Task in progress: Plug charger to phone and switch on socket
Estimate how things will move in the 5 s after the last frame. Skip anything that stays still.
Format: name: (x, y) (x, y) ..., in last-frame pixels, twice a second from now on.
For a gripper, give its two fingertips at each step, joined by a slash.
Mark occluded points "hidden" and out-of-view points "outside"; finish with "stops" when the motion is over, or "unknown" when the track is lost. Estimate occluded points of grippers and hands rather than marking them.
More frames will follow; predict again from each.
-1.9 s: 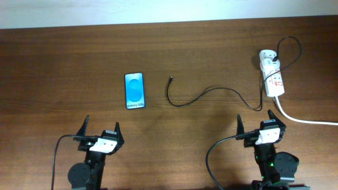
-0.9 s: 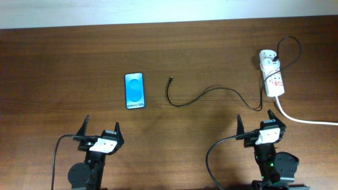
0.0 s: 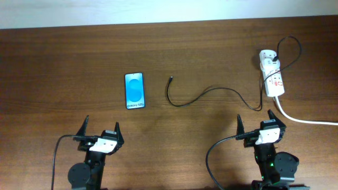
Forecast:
robot's left gripper: (88, 118)/(116, 123) (88, 118)/(116, 123) (86, 115)/(116, 119) (76, 111)/(110, 114) (68, 94)/(105, 98) (101, 68)/(125, 74) (103, 67)/(130, 68) (119, 87)/(142, 83) (124, 92)/(146, 88) (125, 91)/(145, 88) (127, 91)/(144, 89)

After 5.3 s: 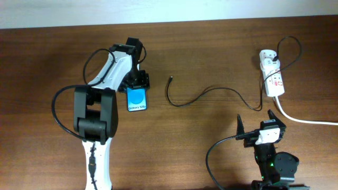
blue-screen smartphone: (136, 93) (136, 85) (138, 80) (141, 81) (146, 83) (150, 84) (152, 77) (154, 69) (153, 73) stops
robot's left gripper: (128, 93)/(145, 90) (128, 86)/(145, 84) (128, 76)/(146, 73) (144, 83)/(160, 75) (150, 85)/(159, 67) (146, 91)/(157, 75) (151, 79)/(156, 59) (151, 77)/(156, 56) (148, 81)/(154, 62) stops

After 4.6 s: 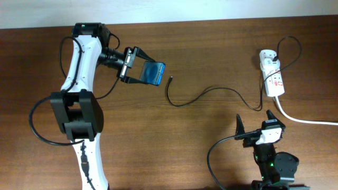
blue-screen smartphone: (153, 73) (152, 73) (152, 74) (150, 73) (150, 77) (152, 82) (155, 84) (155, 90) (178, 75) (203, 39) (191, 40)
robot's left gripper: (148, 82)/(154, 62) (148, 82)/(154, 62) (147, 82)/(153, 63) (145, 81)/(150, 62) (144, 82)/(150, 63) (149, 90)/(159, 74) (151, 92)/(161, 75) (153, 90)/(160, 78) (163, 72)/(167, 67) (170, 53)/(171, 44) (170, 43)/(171, 33)
robot's right gripper: (237, 116)/(264, 114) (232, 117)/(257, 114) (227, 117)/(249, 115) (224, 105)/(245, 109) (192, 92)/(207, 96) (163, 94)/(174, 100) (167, 90)/(171, 92) (165, 94)/(166, 94) (185, 87)/(185, 87) (208, 51)/(209, 51) (196, 51)/(196, 51)

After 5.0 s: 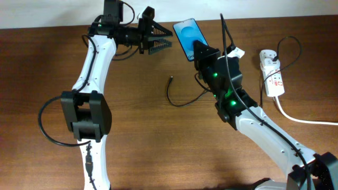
blue-screen smartphone: (191, 40) (189, 40) (189, 38) (189, 37) (162, 44) (130, 52) (116, 53) (116, 53) (118, 53) (127, 53) (136, 54)
black charger cable: (233, 90) (233, 90) (233, 90) (233, 90) (233, 90) (233, 90) (233, 90) (233, 90) (232, 90) (226, 91) (223, 92)
robot's left gripper: (170, 43)/(171, 33) (184, 35)/(186, 26) (192, 30)/(193, 26) (193, 29)/(193, 28) (149, 22)/(149, 21) (133, 44)/(133, 43) (118, 44)/(118, 43) (118, 44)/(118, 43) (119, 44)/(119, 43) (130, 44)/(130, 44) (144, 45)/(144, 44)
robot's right gripper: (196, 51)/(196, 51) (192, 52)/(192, 53) (192, 49)/(192, 49) (192, 46)/(192, 50) (189, 69)/(197, 80) (189, 82)/(202, 84) (171, 83)/(180, 85) (170, 88)/(177, 89) (170, 91)/(170, 91) (163, 96)/(163, 96) (161, 106)/(161, 106)

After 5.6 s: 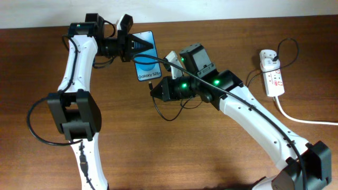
blue-screen smartphone: (146, 56) (146, 56) (145, 56) (145, 55) (144, 54) (144, 53) (144, 52) (145, 53) (147, 53) (147, 60) (146, 73)
black charger cable: (222, 92) (222, 92) (222, 92) (222, 92) (221, 92) (221, 92) (221, 91) (221, 91) (221, 91) (220, 94) (218, 99)
robot's left gripper: (152, 46)/(152, 46) (151, 46)/(151, 46) (151, 46)/(151, 46) (151, 46)/(151, 45) (150, 45)/(150, 45) (149, 43)/(149, 42) (148, 42)/(148, 42) (151, 43)/(151, 43) (151, 43)/(151, 43) (157, 45)/(157, 45) (145, 71)/(145, 71)
robot's right gripper: (159, 105)/(159, 105) (159, 102)/(159, 102) (160, 102)/(160, 102) (159, 102)/(159, 102) (160, 100)/(160, 100) (160, 101)/(161, 101) (157, 100)/(157, 100) (158, 99)/(158, 99) (160, 97)/(160, 97) (161, 98)/(164, 99) (192, 105)/(206, 107)

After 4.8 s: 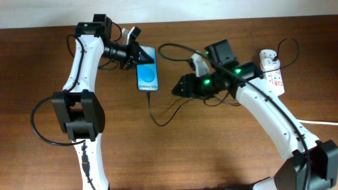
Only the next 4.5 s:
blue-screen smartphone: (147, 69) (145, 81) (143, 89) (142, 90) stops
robot's left gripper: (154, 60)/(154, 60) (148, 78)/(149, 78) (148, 84)/(150, 83) (135, 86)/(146, 85) (129, 87)/(141, 85) (94, 49)/(120, 46) (81, 49)/(114, 46) stops
robot's right gripper: (177, 104)/(190, 105) (194, 106)/(208, 108) (197, 106)/(213, 107) (199, 106)/(215, 107) (198, 106)/(216, 107) (207, 101)/(225, 103) (312, 82)/(328, 100) (284, 76)/(297, 88) (273, 73)/(288, 83) (271, 76)/(286, 85)

